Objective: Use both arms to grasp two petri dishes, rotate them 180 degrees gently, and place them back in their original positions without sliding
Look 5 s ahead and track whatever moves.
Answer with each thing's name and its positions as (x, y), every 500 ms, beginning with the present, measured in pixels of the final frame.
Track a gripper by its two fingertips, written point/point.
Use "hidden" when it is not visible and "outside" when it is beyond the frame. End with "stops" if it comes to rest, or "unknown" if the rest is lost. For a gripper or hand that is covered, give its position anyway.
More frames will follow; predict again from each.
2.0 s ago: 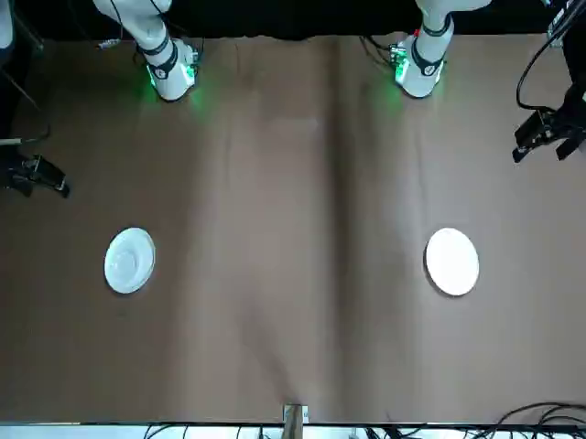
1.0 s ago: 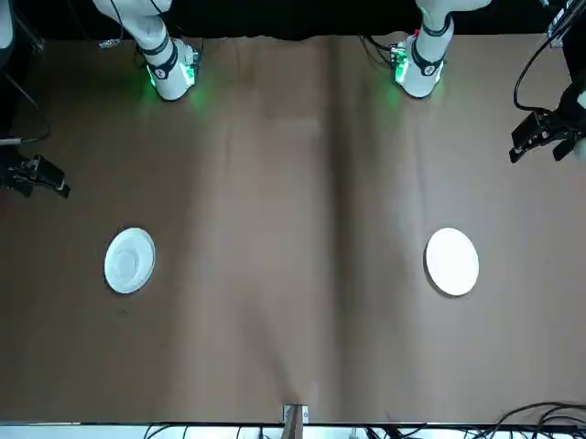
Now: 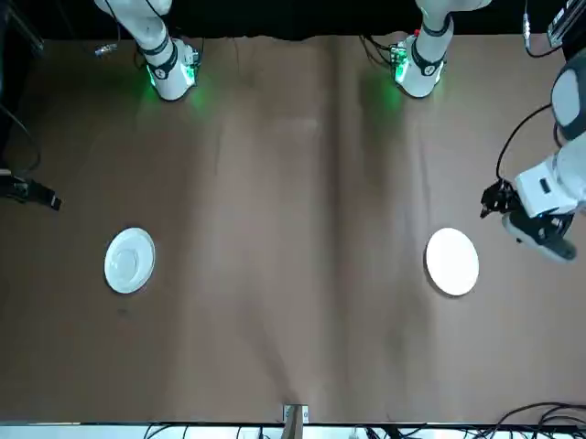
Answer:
left gripper: (59, 209)/(22, 201) (70, 233)/(38, 227) (88, 256)/(68, 260) (98, 264)/(88, 283) (101, 262)/(97, 298) (112, 257)/(109, 292) (123, 256)/(119, 284) (123, 263)/(120, 285) (125, 266)/(121, 285) stops
right gripper: (483, 216)/(515, 229) (467, 243)/(487, 271) (455, 254)/(468, 289) (451, 256)/(461, 291) (451, 255)/(459, 291) (448, 254)/(456, 290) (447, 253)/(455, 289) (447, 253)/(455, 288) (450, 257)/(458, 287) (456, 263)/(462, 286) (460, 267)/(465, 285)

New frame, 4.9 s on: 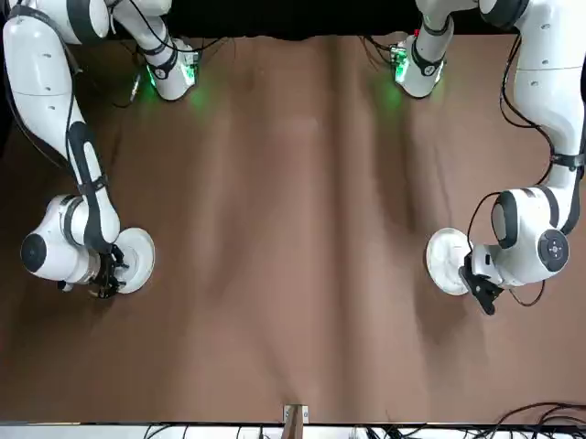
clear petri dish: (126, 264) (126, 264) (127, 264) (129, 262) (121, 261) (107, 254) (100, 243) (95, 244) (90, 244) (85, 246) (84, 252)
clear petri dish: (451, 273) (450, 273) (449, 275) (448, 278) (450, 288) (451, 292) (455, 278) (454, 273) (453, 269) stops
left gripper: (128, 267)/(125, 284) (128, 268)/(125, 284) (129, 269)/(125, 284) (131, 274)/(128, 283) (121, 277)/(118, 283) (108, 272)/(103, 276) (105, 260)/(100, 265) (102, 258)/(94, 267) (99, 256)/(89, 268) (97, 255)/(86, 267) (99, 251)/(94, 261)
right gripper: (460, 268)/(465, 285) (460, 266)/(465, 284) (457, 267)/(460, 280) (455, 270)/(459, 280) (455, 276)/(461, 291) (451, 274)/(463, 291) (451, 259)/(465, 276) (450, 255)/(464, 270) (449, 250)/(463, 265) (449, 252)/(463, 263) (453, 264)/(464, 270)

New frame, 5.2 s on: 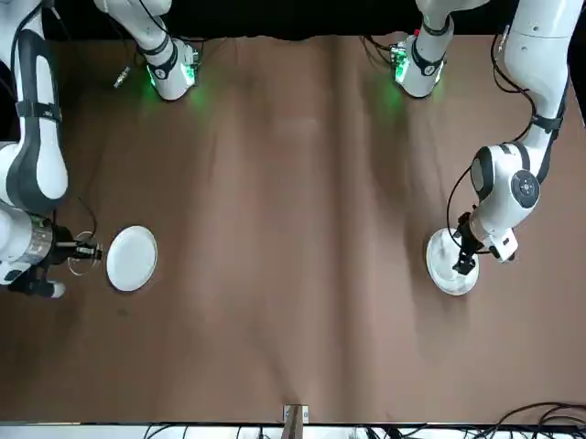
clear petri dish: (84, 254) (90, 259) (95, 264) (100, 267) (109, 268) (121, 268) (128, 268) stops
left gripper: (101, 249)/(99, 257) (105, 238)/(106, 250) (102, 229)/(108, 249) (102, 229)/(110, 251) (109, 233)/(115, 252) (120, 236)/(124, 252) (127, 238)/(129, 255) (128, 237)/(130, 259) (120, 237)/(116, 271) (103, 238)/(91, 272) (92, 229)/(69, 245)
right gripper: (454, 267)/(465, 273) (450, 262)/(457, 269) (455, 262)/(459, 270) (462, 264)/(465, 274) (465, 262)/(468, 275) (476, 239)/(499, 247) (504, 189)/(550, 191) (533, 141)/(581, 146) (538, 131)/(582, 135) (529, 151)/(575, 150) (526, 153)/(572, 151)

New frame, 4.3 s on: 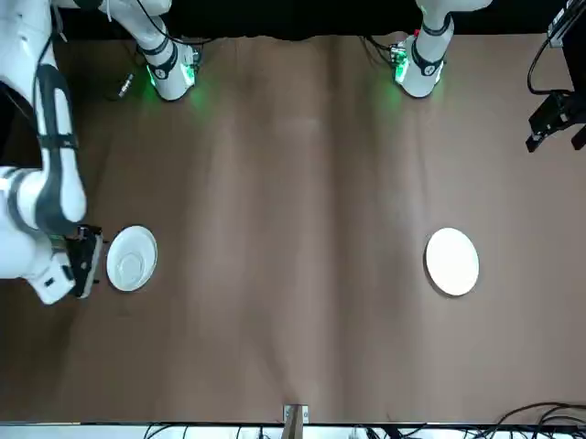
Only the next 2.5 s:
left gripper: (107, 241)/(98, 282) (95, 232)/(76, 254) (84, 222)/(55, 226) (68, 204)/(31, 197) (56, 184)/(16, 180) (57, 185)/(17, 180)
right gripper: (530, 151)/(576, 149) (527, 152)/(573, 150) (525, 154)/(570, 152) (520, 155)/(564, 153) (511, 155)/(554, 153) (505, 152)/(548, 151)

